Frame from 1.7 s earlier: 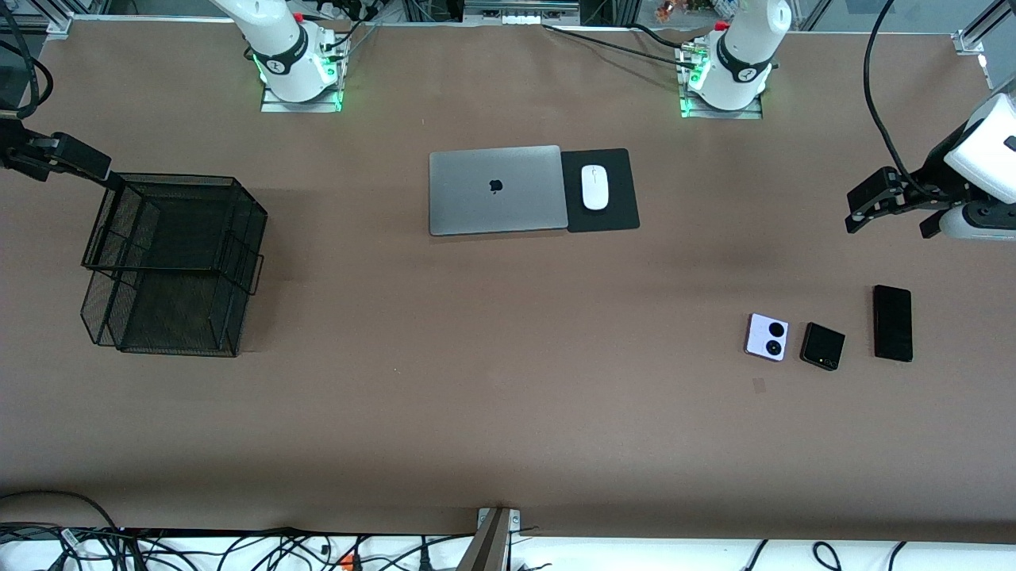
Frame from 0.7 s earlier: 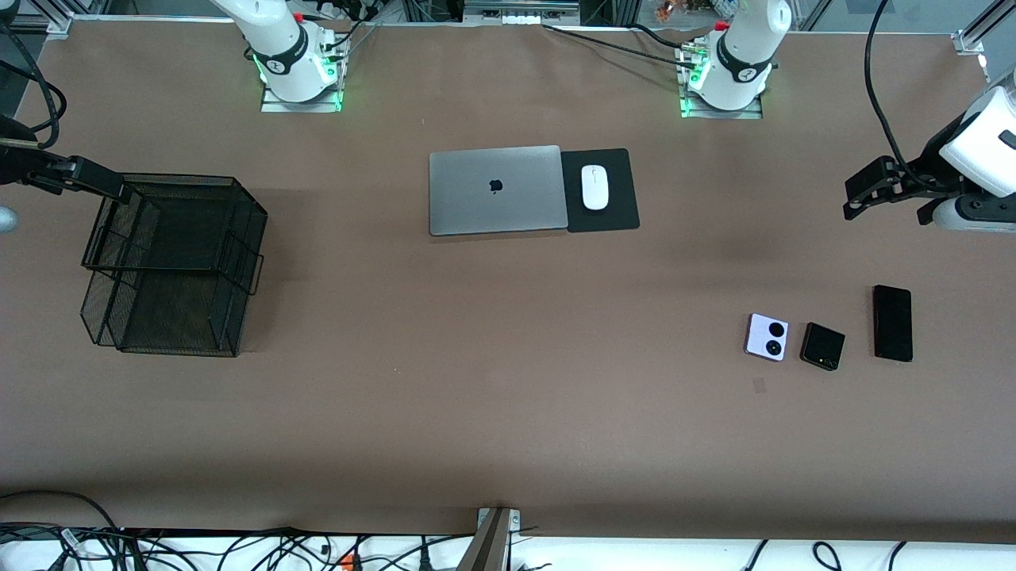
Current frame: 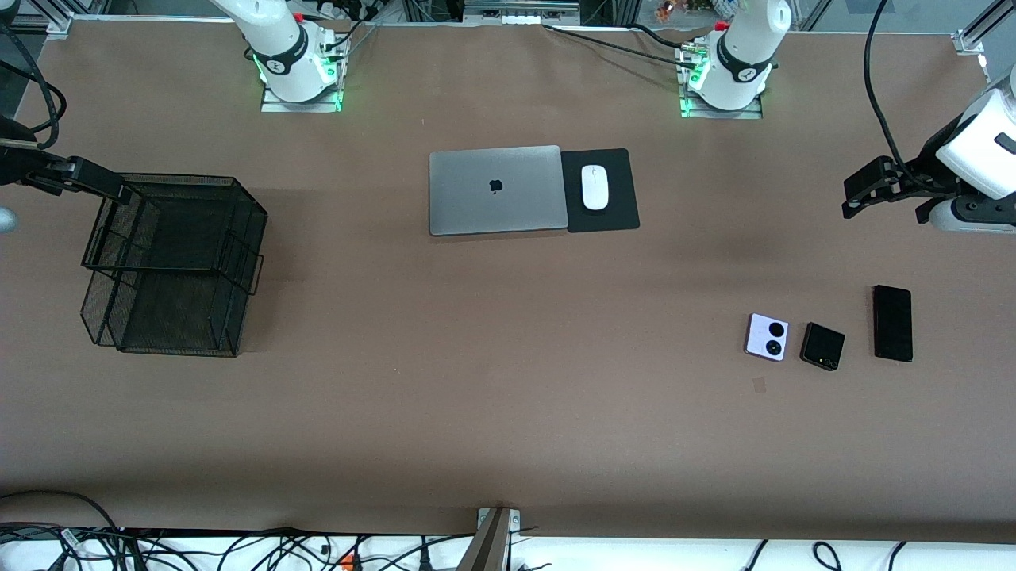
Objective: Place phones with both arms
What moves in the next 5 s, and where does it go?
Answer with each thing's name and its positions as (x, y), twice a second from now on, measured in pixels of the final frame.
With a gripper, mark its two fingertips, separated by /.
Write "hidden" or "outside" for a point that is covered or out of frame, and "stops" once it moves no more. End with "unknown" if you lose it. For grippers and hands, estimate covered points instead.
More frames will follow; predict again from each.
robot's left gripper: (845, 213)/(914, 216) (840, 229)/(907, 232) (819, 272)/(881, 275) (784, 313)/(839, 325) (772, 324)/(820, 347) (787, 336)/(831, 353) (764, 338)/(807, 349) (755, 342)/(797, 350) (747, 338)/(787, 345) stops

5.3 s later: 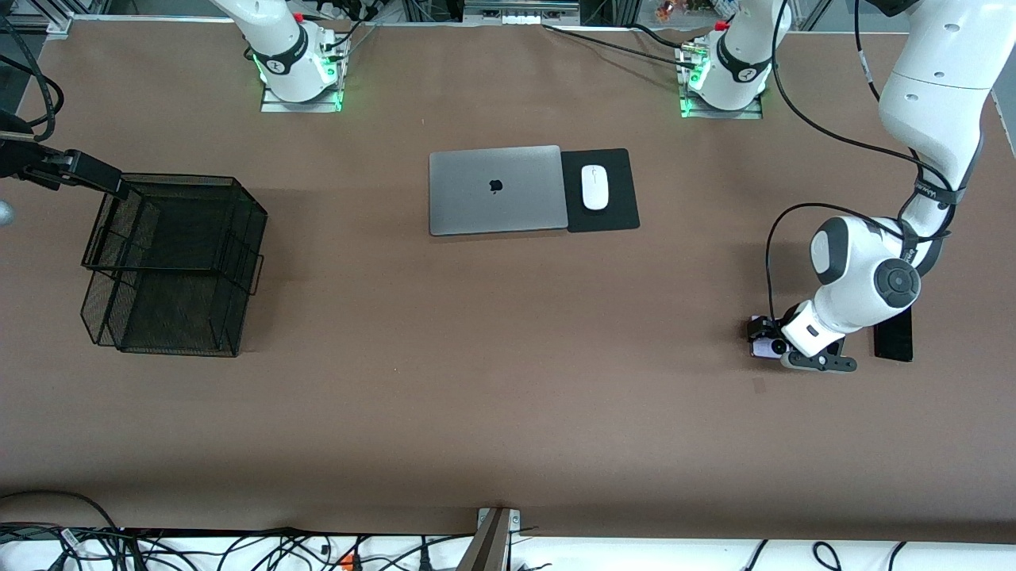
lavender folding phone: (768, 336) (746, 336) (704, 332) (654, 322) hidden hidden hidden hidden hidden hidden (511, 311)
robot's left gripper: (752, 338)/(787, 341) (729, 337)/(765, 339) (685, 333)/(723, 331) (620, 314)/(657, 310) (564, 304)/(601, 301) (513, 281)/(548, 279) (503, 298)/(539, 295) (495, 311)/(530, 308) (491, 314)/(531, 310) (494, 316)/(535, 311) (520, 320)/(564, 319)

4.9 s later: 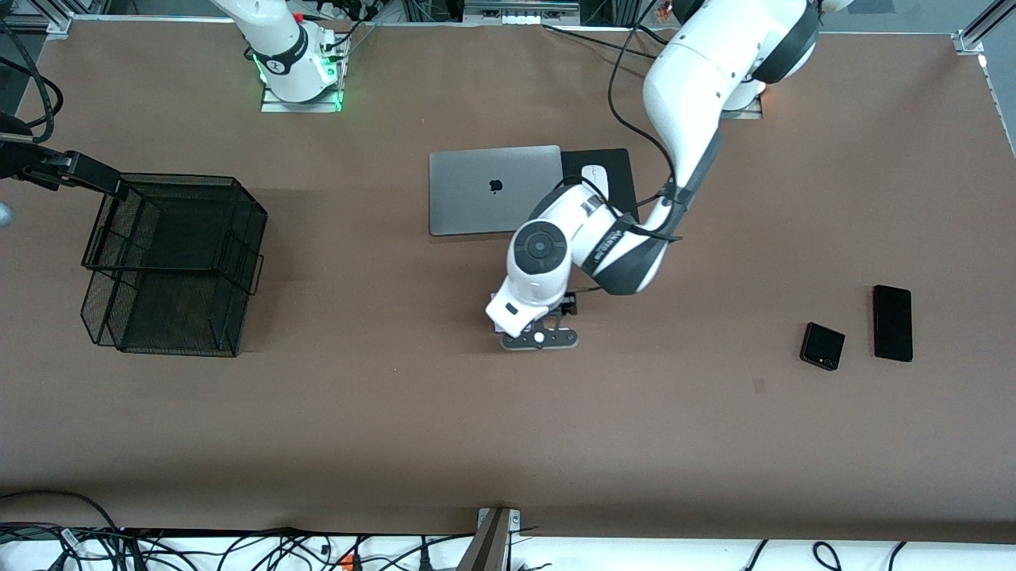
robot's left gripper: (512, 315)/(556, 313) (557, 328)/(602, 333) (596, 344)/(643, 348) (641, 340)/(688, 354) (702, 337)/(750, 356) (766, 346)/(815, 367) (816, 356)/(864, 369) (840, 355)/(886, 363) (821, 354)/(864, 362) (811, 343)/(854, 356) (810, 337)/(852, 354)
robot's right gripper: (61, 185)/(124, 195) (124, 198)/(188, 199) (268, 250)/(327, 251) (392, 271)/(444, 270) (471, 286)/(518, 284) (483, 310)/(526, 301) (486, 319)/(527, 309) (484, 321)/(524, 310) (486, 318)/(526, 306) stops

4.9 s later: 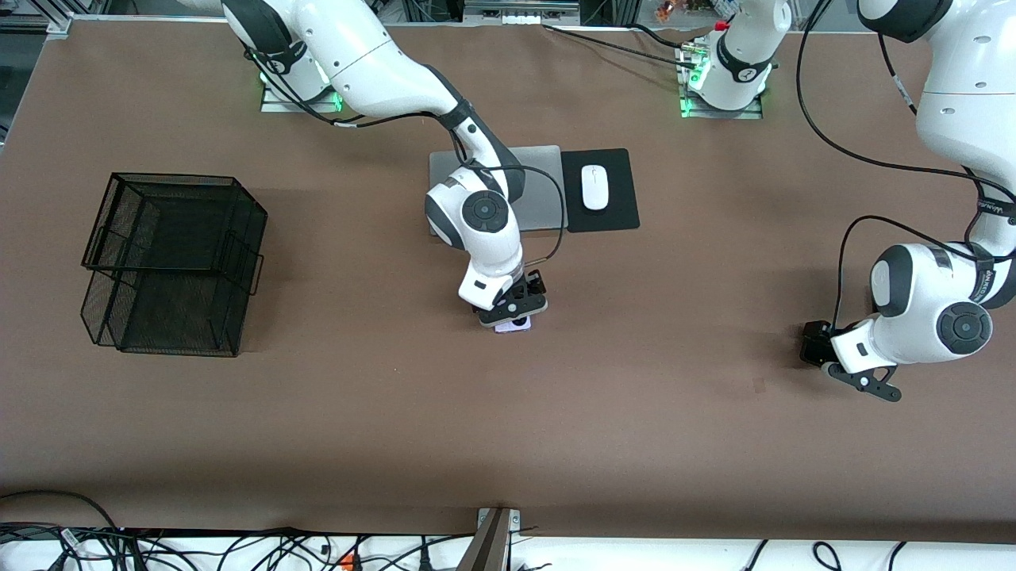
lavender folding phone: (511, 311) (511, 311) (511, 313) (508, 314) (458, 318) (304, 325) (186, 307) (115, 261) (102, 234) stops
small black folding phone: (822, 346) (822, 346) (822, 346) (822, 346) (822, 346) (821, 346) (821, 347) (821, 356) (802, 367) (753, 363) (703, 358)
robot's left gripper: (810, 337)/(852, 355) (807, 336)/(848, 354) (804, 337)/(845, 354) (803, 338)/(844, 355) (802, 339)/(842, 356) (806, 341)/(839, 356) (806, 342)/(840, 356) (813, 352)/(849, 367) (787, 366)/(826, 376) (745, 366)/(783, 372) (696, 361)/(733, 363)
robot's right gripper: (490, 314)/(529, 303) (489, 314)/(528, 303) (489, 315)/(527, 304) (491, 318)/(525, 308) (453, 314)/(493, 308) (264, 304)/(313, 314) (173, 286)/(222, 298) (94, 234)/(142, 244) (86, 216)/(132, 226) (87, 225)/(130, 233) (89, 216)/(131, 224)

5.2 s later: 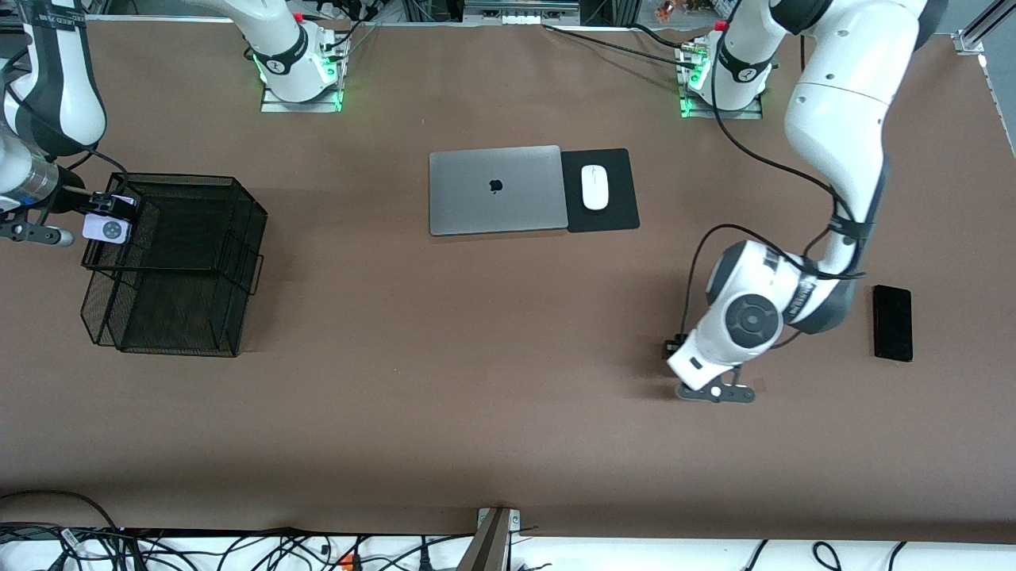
lavender folding phone: (106, 228) (112, 226) (115, 226) (118, 223) (126, 217) (135, 216) (135, 216) (135, 216) (135, 216) hidden (135, 216)
small black folding phone: (684, 357) (632, 342) (606, 335) hidden hidden hidden hidden hidden hidden hidden (538, 324)
robot's left gripper: (675, 356)/(712, 359) (624, 339)/(659, 338) (592, 334)/(627, 330) (554, 318)/(588, 313) (531, 324)/(565, 319) (519, 329)/(553, 325) (523, 333)/(556, 329) (518, 329)/(552, 325) (517, 330)/(558, 326) (544, 321)/(588, 323) (608, 330)/(652, 337)
robot's right gripper: (92, 212)/(132, 219) (100, 209)/(139, 216) (101, 210)/(140, 218) (103, 208)/(141, 216) (98, 206)/(143, 216) (94, 207)/(140, 215) (76, 218)/(129, 225) (86, 223)/(143, 230) (114, 235)/(170, 239) (188, 242)/(246, 244) (302, 267)/(359, 266)

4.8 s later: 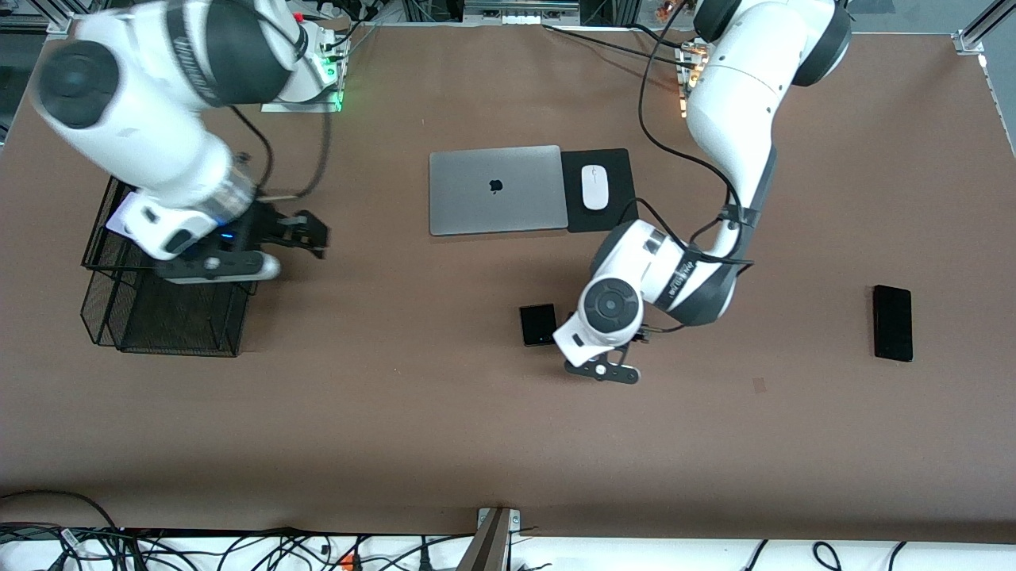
robot's left gripper: (583, 326)/(627, 334) (657, 338)/(701, 351) (725, 334)/(770, 356) (825, 344)/(875, 361) (883, 343)/(933, 361) (918, 337)/(968, 353) (893, 337)/(938, 351) (894, 330)/(938, 343) (890, 343)/(934, 351) (867, 333)/(911, 338) (889, 324)/(933, 330)
robot's right gripper: (261, 257)/(318, 254) (352, 282)/(407, 283) (448, 300)/(498, 301) (480, 316)/(526, 319) (492, 321)/(536, 324) (506, 324)/(549, 326) (515, 316)/(558, 315) (510, 318)/(554, 313) (519, 316)/(562, 310) (514, 327)/(555, 321) (519, 331)/(560, 324)

